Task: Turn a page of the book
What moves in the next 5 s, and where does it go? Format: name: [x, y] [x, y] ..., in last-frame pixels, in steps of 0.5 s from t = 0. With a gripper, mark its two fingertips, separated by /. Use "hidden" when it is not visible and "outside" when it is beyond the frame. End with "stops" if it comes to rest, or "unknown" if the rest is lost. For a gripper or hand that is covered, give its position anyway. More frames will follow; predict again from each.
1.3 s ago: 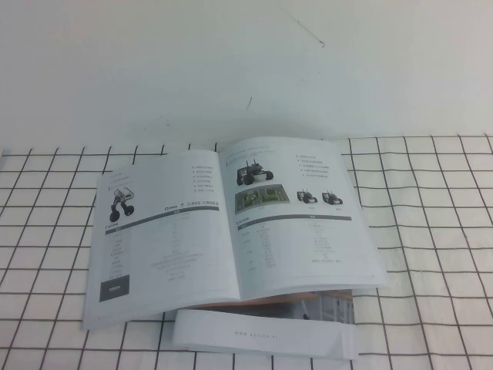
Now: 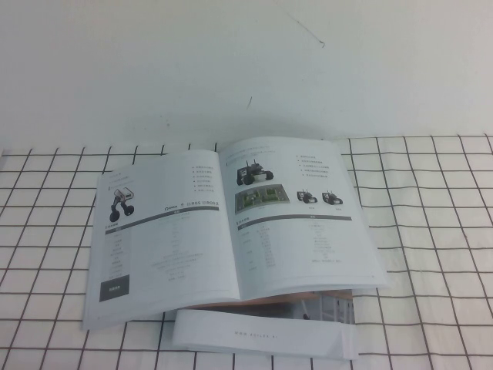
robot's left gripper: outside outside outside outside outside outside outside outside outside [94, 218]/[94, 218] [180, 232]/[180, 232]
robot's right gripper: outside outside outside outside outside outside outside outside outside [451, 210]/[451, 209] [400, 223]/[405, 222]

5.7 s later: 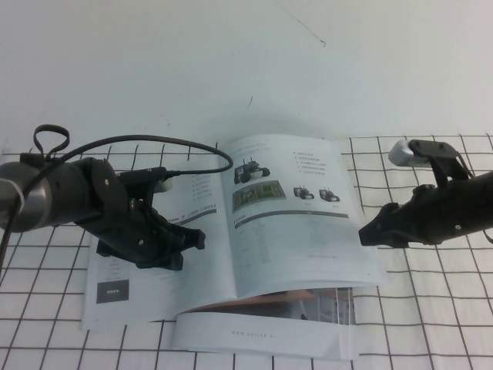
printed book page: [293, 210] [292, 210] [283, 197] [271, 177] [240, 174] [202, 196] [164, 217] [159, 230] stops
robot's left gripper: [179, 266]/[179, 266] [179, 266]/[179, 266] [179, 266]/[179, 266] [179, 266]/[179, 266] [169, 208]/[169, 208] [141, 138]/[142, 138] [162, 162]/[162, 162] [143, 272]/[143, 272] [136, 268]/[136, 268] [1, 160]/[1, 160] outside
robot's right gripper: [361, 238]/[382, 236] [346, 240]/[365, 241] [326, 231]/[342, 233] [306, 199]/[317, 203] [259, 209]/[267, 209] [193, 210]/[202, 204] [167, 259]/[175, 249] [239, 207]/[244, 200] [293, 140]/[296, 127] [451, 7]/[451, 6] outside

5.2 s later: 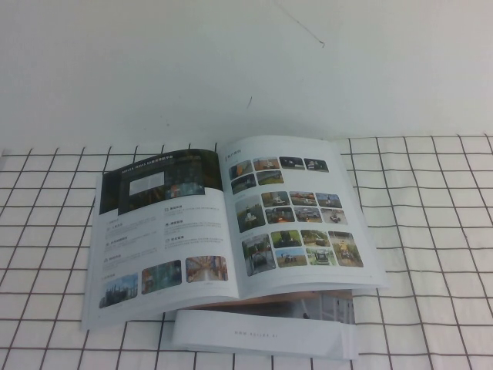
robot's left gripper: outside outside [14, 343]/[14, 343] [15, 321]/[15, 321] [25, 342]/[25, 342] outside outside outside outside stops

